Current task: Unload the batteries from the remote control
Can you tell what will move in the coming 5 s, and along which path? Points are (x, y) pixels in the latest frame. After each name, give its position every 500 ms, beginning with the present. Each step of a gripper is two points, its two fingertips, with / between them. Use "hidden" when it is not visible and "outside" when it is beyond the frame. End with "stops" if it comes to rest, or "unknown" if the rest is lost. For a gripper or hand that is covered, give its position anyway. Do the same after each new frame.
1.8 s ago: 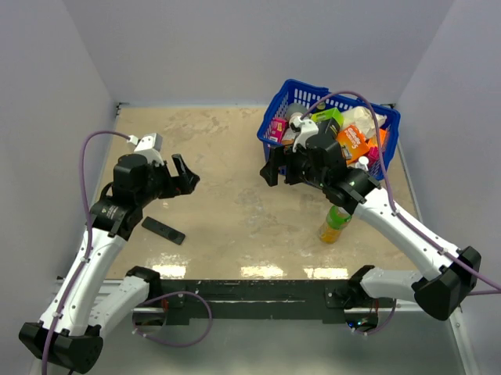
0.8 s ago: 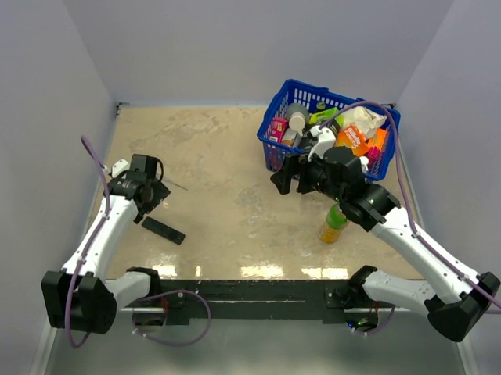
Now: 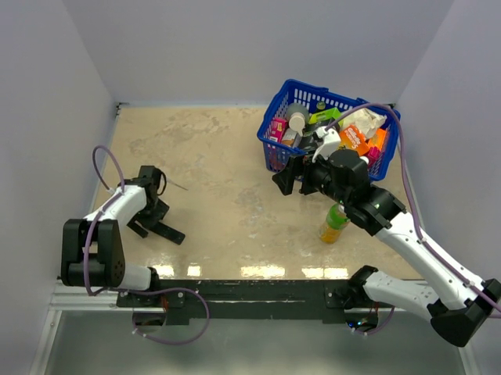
black remote control: (164, 230) (164, 230) (169, 230) (189, 204) (200, 193) (204, 197) (206, 198) (227, 207) (237, 215) (239, 221) (239, 225)
black battery cover: (151, 224) hidden hidden (182, 187) (195, 175) (199, 178) (201, 178) (220, 190) (230, 200) (231, 208) (231, 213)
robot's left gripper: (145, 235)/(159, 219) (149, 233)/(160, 219) (158, 229)/(164, 220) (181, 195)/(187, 189) (196, 180)/(200, 180) (202, 183)/(203, 186) (203, 185)/(203, 190) (192, 176)/(204, 180) (206, 198)/(222, 201) (217, 203)/(230, 205) (227, 209)/(230, 209)
robot's right gripper: (274, 176)/(299, 170) (275, 178)/(300, 171) (267, 184)/(289, 173) (227, 203)/(240, 191) (208, 215)/(216, 204) (205, 223)/(204, 209) (203, 221)/(202, 215) (225, 223)/(232, 218) (243, 234)/(250, 229) (240, 240)/(248, 235) (242, 243)/(250, 237)

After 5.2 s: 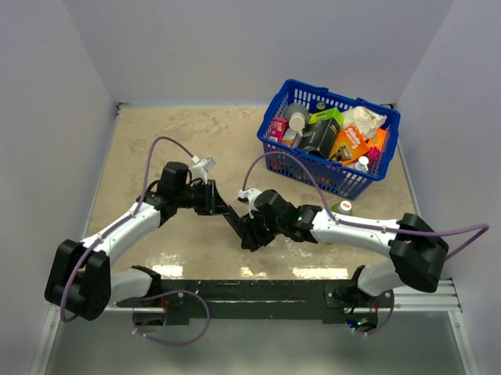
black remote control: (240, 227) (240, 229) (241, 232) (244, 233) (249, 230) (258, 229) (254, 238) stops
black battery cover: (231, 214) (230, 215) (232, 214) (232, 229) stops
small purple battery: hidden hidden (233, 222) (234, 222) (237, 219) hidden hidden hidden (252, 227) stops
robot's left gripper: (228, 211)/(231, 211) (229, 212)/(233, 212) (227, 208)/(230, 208) (219, 208)/(223, 208) (211, 200)/(223, 200) (174, 195)/(193, 189) (161, 201)/(180, 193) (156, 203)/(175, 194) (155, 197)/(170, 186) (167, 182)/(175, 174) (168, 186)/(175, 180)
robot's right gripper: (243, 245)/(251, 239) (246, 247)/(253, 241) (247, 249)/(254, 243) (249, 250)/(256, 244) (250, 241)/(259, 236) (257, 239)/(268, 238) (249, 251)/(260, 250) (247, 252)/(263, 252) (245, 238)/(261, 238) (257, 230)/(273, 227) (263, 228)/(278, 224)

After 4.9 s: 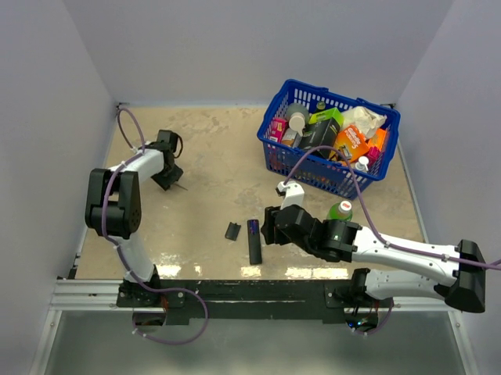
thin clear-handled screwdriver: (173, 183) (172, 184) (185, 190) (218, 203) (224, 211) (226, 212) (228, 215) (228, 216) (228, 216) (230, 215) (257, 204)
robot's left gripper: (168, 187)/(175, 181) (170, 183)/(171, 182) (182, 188)/(182, 188) (220, 202)/(220, 202) (225, 209)/(225, 209) (226, 211)/(226, 211) (228, 214)/(228, 214) (229, 214)/(229, 214) (229, 214)/(229, 214) (229, 213)/(230, 214) (217, 207)/(229, 212)
robot's right gripper: (262, 229)/(277, 225) (262, 229)/(277, 224) (253, 226)/(268, 221) (240, 189)/(254, 185) (233, 196)/(248, 189) (236, 190)/(249, 184) (236, 196)/(244, 187) (238, 202)/(243, 196) (236, 202)/(239, 196) (239, 200)/(239, 200) (266, 195)/(267, 194)

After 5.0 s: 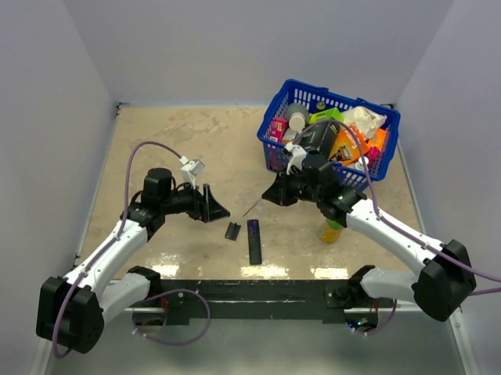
thin clear-handled screwdriver: (256, 203) (266, 210) (265, 210) (265, 211) (260, 212) (256, 212) (257, 211) (260, 213) (259, 214) (257, 216) (256, 218)
small purple battery: (252, 227) (252, 227) (252, 227) (252, 227) (249, 228) (247, 229) (247, 229) (248, 228) (245, 229) (244, 231) (243, 233)
robot's left gripper: (218, 208)/(229, 213) (203, 205)/(221, 207) (197, 206)/(216, 207) (196, 207)/(215, 208) (195, 207)/(215, 207) (206, 212)/(218, 211) (229, 233)/(236, 233) (239, 240)/(244, 240) (236, 234)/(240, 234) (230, 229)/(235, 229) (235, 239)/(239, 238)
robot's right gripper: (264, 195)/(266, 195) (271, 202)/(272, 202) (268, 206)/(269, 206) (269, 207)/(271, 207) (265, 206)/(267, 206) (258, 205)/(260, 205) (260, 207)/(262, 207) (264, 210)/(265, 210) (263, 211)/(264, 211) (260, 211)/(261, 211) (259, 213)/(260, 213)

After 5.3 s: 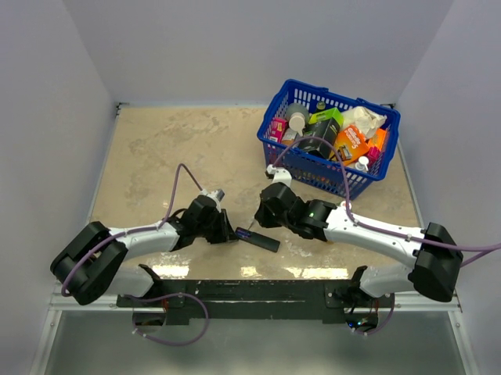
robot's right gripper: (258, 215)/(260, 215) (259, 215)/(260, 215) (257, 210)/(258, 210) (254, 214)/(256, 213) (248, 218)/(250, 218) (248, 213)/(250, 212) (251, 207)/(253, 207) stops

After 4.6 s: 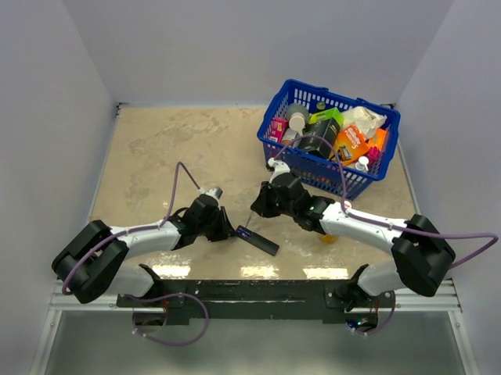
thin clear-handled screwdriver: (251, 215) (253, 215) (253, 216) (251, 217) (247, 214) (249, 213) (249, 212) (250, 211) (251, 213) (255, 215) (262, 221)
small purple battery: (243, 233) (243, 233) (242, 234) (239, 236) (226, 243) (225, 242) (226, 243) (231, 245) (237, 248) (246, 252) (258, 256)
robot's left gripper: (234, 235)/(237, 234) (234, 234)/(237, 234) (234, 231)/(237, 231) (231, 230)/(233, 230) (224, 212)/(227, 211) (205, 206)/(213, 204) (219, 217)/(226, 216) (228, 228)/(233, 227) (232, 227)/(236, 227) (233, 229)/(237, 229) (230, 218)/(236, 218)
robot's right gripper: (253, 207)/(254, 207) (255, 207)/(256, 206) (255, 207)/(256, 207) (254, 211)/(256, 211) (250, 205)/(252, 205) (245, 210)/(246, 209) (253, 198)/(255, 198) (254, 199)/(255, 198) (256, 203)/(257, 202) (257, 203)/(258, 203) (264, 215)/(265, 214)

